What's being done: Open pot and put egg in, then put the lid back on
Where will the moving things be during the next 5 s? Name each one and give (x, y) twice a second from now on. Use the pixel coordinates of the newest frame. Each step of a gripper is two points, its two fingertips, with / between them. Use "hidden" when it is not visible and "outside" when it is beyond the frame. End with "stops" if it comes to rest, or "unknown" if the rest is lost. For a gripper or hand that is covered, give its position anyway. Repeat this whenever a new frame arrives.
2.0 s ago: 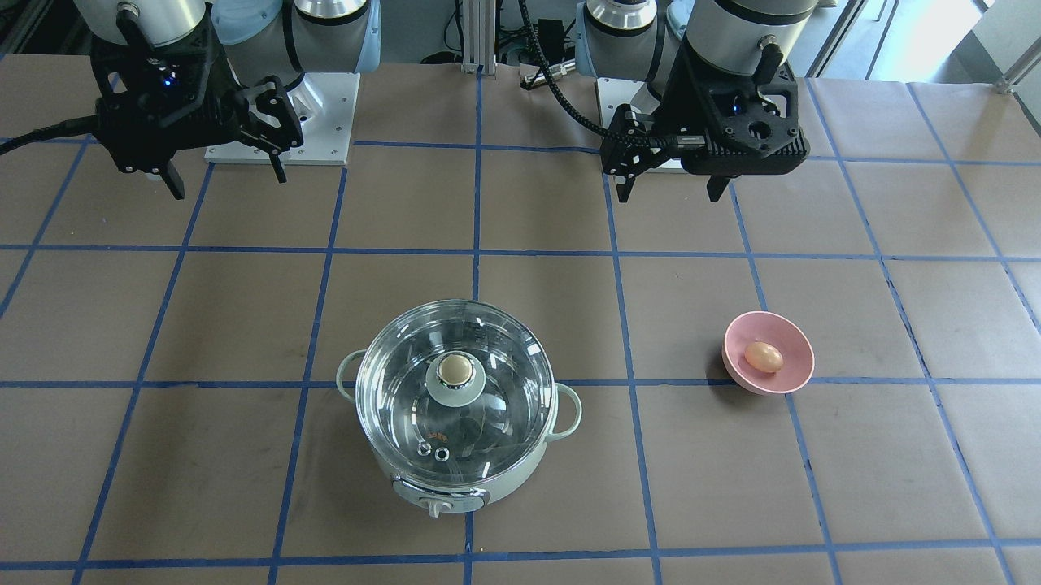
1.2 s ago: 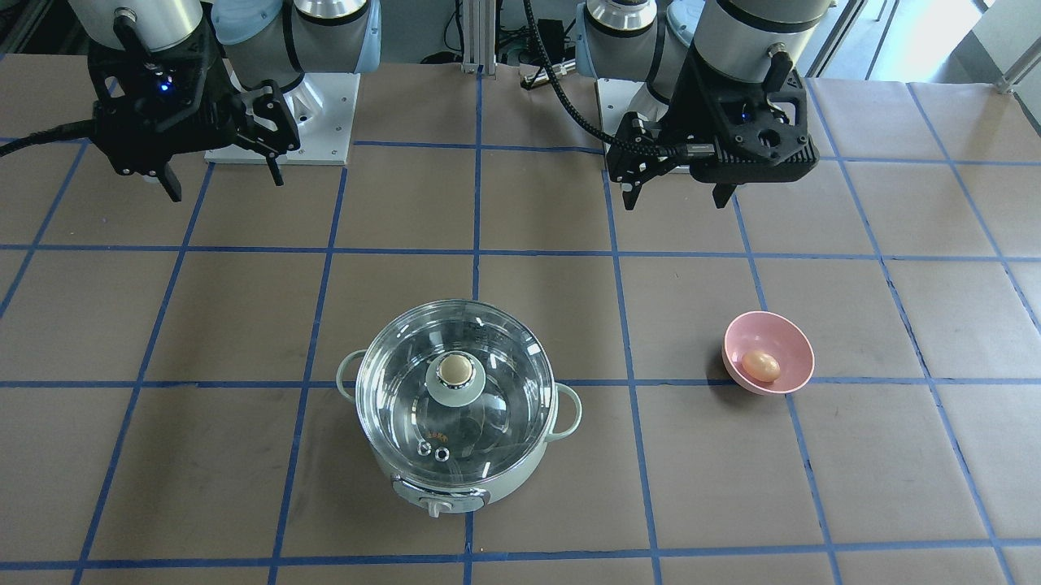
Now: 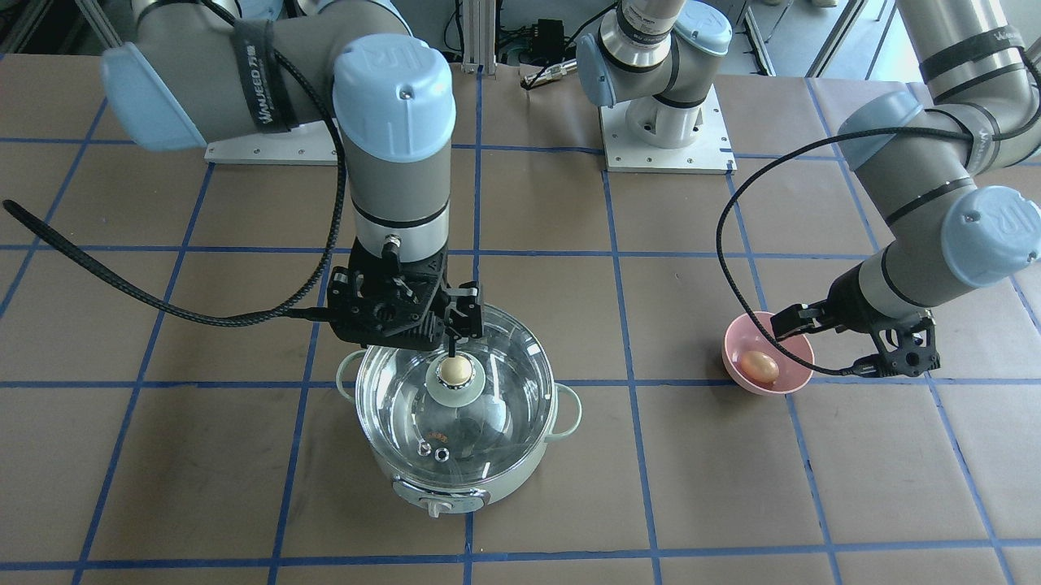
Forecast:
glass pot lid: (455, 390) (455, 390) (452, 389) (441, 387) (430, 384) (387, 380) (264, 372) (142, 364) (107, 362) (95, 361) (91, 361)
brown egg: (760, 367) (762, 368) (764, 369) (764, 371) (763, 373) (763, 374) (763, 374) (763, 374) (767, 363) (772, 349) (675, 342)
robot's left gripper: (826, 327)/(771, 335) (820, 345)/(769, 352) (801, 355)/(754, 363) (786, 357)/(739, 364) (782, 361)/(735, 367) (777, 363)/(733, 369) (773, 364)/(734, 369) (765, 364)/(737, 368) (768, 360)/(740, 364) (773, 336)/(743, 339) (690, 332)/(655, 332)
robot's right gripper: (441, 348)/(361, 339) (471, 381)/(399, 364) (476, 389)/(406, 369) (468, 390)/(425, 377) (473, 387)/(435, 377) (397, 369)/(355, 364) (246, 361)/(198, 361) (147, 356)/(98, 359) (108, 354)/(59, 360) stops

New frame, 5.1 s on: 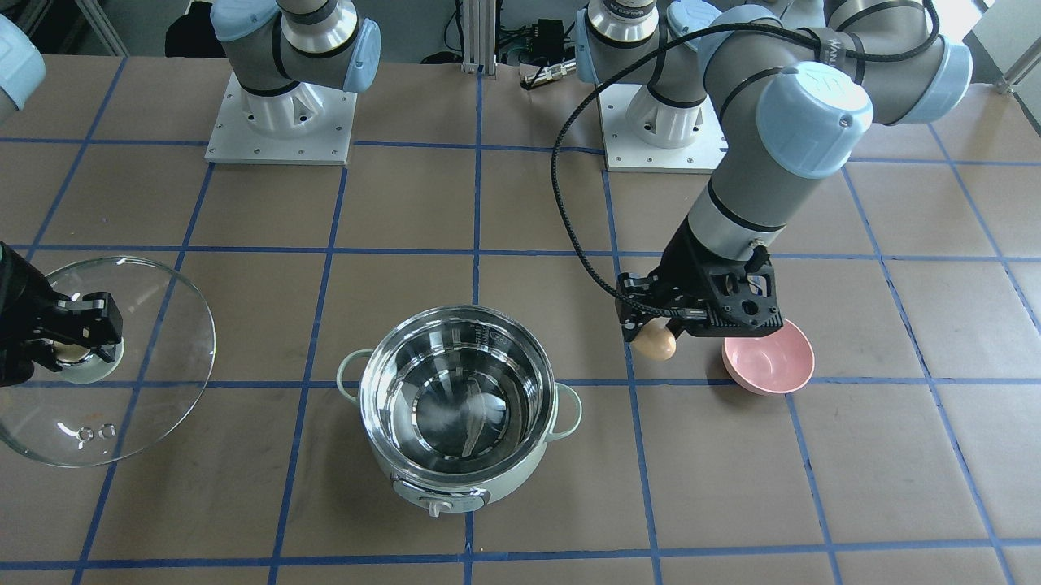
glass pot lid: (91, 361) (91, 361) (91, 361) (90, 360) (88, 359) (87, 357) (138, 355) (260, 363) (367, 373) (442, 385) (455, 387)
brown egg: (654, 341) (570, 371) (486, 400) (443, 413) (438, 411) (431, 409) (407, 401) stops
robot's left gripper: (666, 336)/(630, 336) (520, 391)/(481, 387) (462, 396)/(426, 391) (464, 391)/(430, 388) (466, 392)/(430, 389) (474, 380)/(410, 374) (502, 309)/(432, 303) (634, 250)/(562, 254) (707, 193)/(634, 200) (711, 182)/(638, 191) (711, 183)/(638, 191)
robot's right gripper: (105, 353)/(56, 361) (105, 353)/(56, 360) (105, 353)/(57, 361) (105, 353)/(57, 360) (104, 353)/(56, 360) (99, 350)/(50, 356) (135, 343)/(84, 344) (258, 343)/(210, 340) (383, 365)/(340, 359) (463, 378)/(422, 372) (471, 380)/(432, 373)

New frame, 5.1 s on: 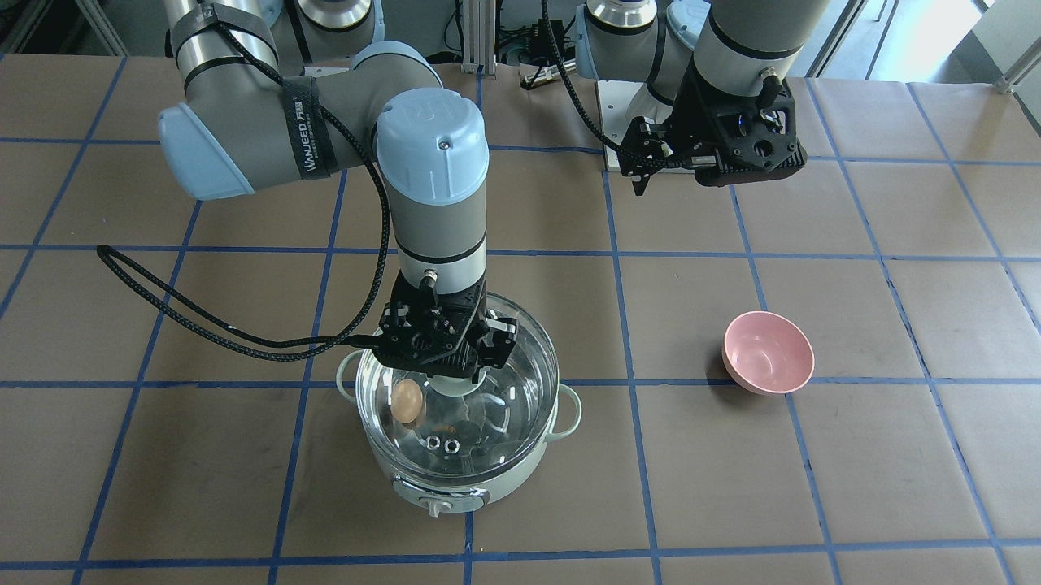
robot's right gripper: (471, 379)/(432, 373) (470, 378)/(432, 372) (470, 378)/(432, 372) (471, 379)/(433, 373) (476, 383)/(431, 376) (457, 382)/(381, 375) (308, 326)/(217, 326) (239, 212)/(143, 214) (247, 196)/(155, 198) stops

